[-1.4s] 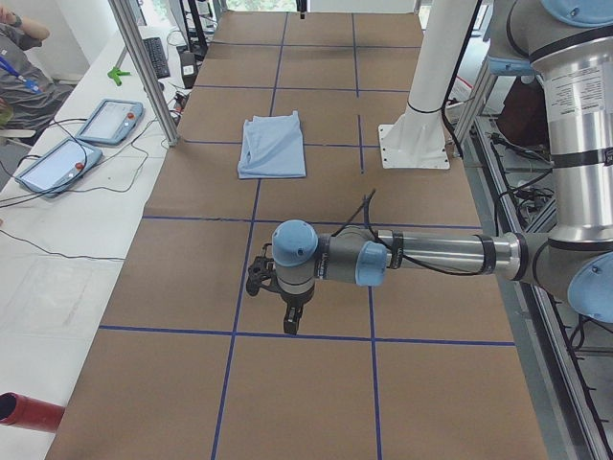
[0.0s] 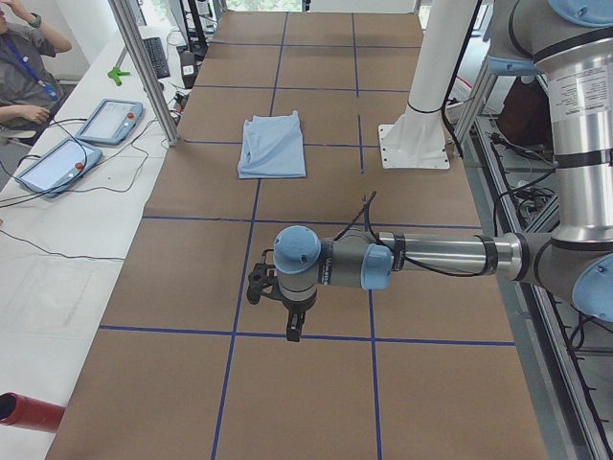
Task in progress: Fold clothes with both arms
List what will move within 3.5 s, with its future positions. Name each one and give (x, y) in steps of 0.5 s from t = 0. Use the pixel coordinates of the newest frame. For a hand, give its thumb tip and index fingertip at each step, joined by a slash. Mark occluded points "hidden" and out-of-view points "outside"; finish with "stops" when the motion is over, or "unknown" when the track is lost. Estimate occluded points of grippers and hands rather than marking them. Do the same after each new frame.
hand on the left: (47, 110)/(48, 117) (48, 100)/(49, 107) (72, 76)/(74, 82) (88, 61)/(92, 66) stops
hand on the right: (4, 5)/(3, 0) outside outside (87, 75)/(87, 87) stops

